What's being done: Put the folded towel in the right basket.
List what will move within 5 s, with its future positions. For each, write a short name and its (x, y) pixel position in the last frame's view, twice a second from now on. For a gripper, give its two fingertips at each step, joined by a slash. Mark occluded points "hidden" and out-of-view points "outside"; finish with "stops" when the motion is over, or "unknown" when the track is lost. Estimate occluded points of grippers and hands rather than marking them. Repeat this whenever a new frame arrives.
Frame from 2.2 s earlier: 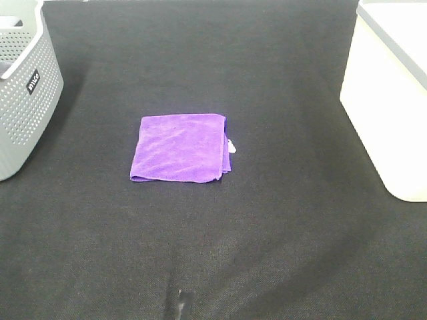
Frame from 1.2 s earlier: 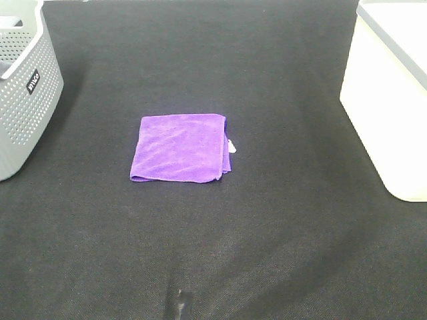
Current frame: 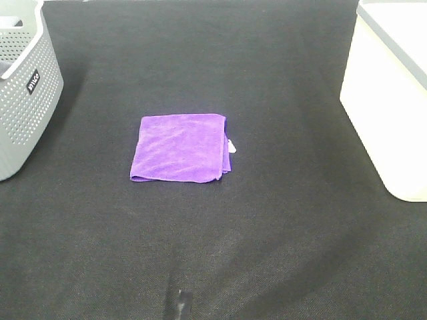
folded purple towel: (181, 148) (181, 148) (181, 148) (181, 148) (181, 148) (181, 148) (181, 148) (181, 148) (181, 148) (178, 148) (202, 112)
black robot gripper: outside outside outside outside outside (189, 94)/(240, 113) (209, 110)/(253, 129) (220, 131)/(258, 149) (210, 134)/(245, 153) (189, 138)/(221, 149) outside

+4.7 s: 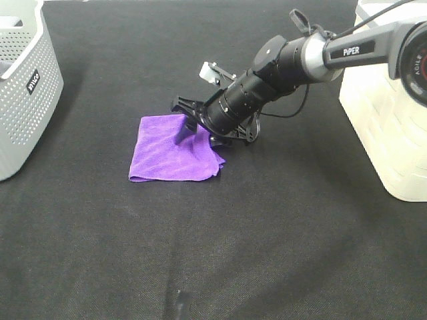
folded purple towel: (175, 149) (225, 80) (274, 11) hidden hidden hidden hidden hidden hidden hidden hidden

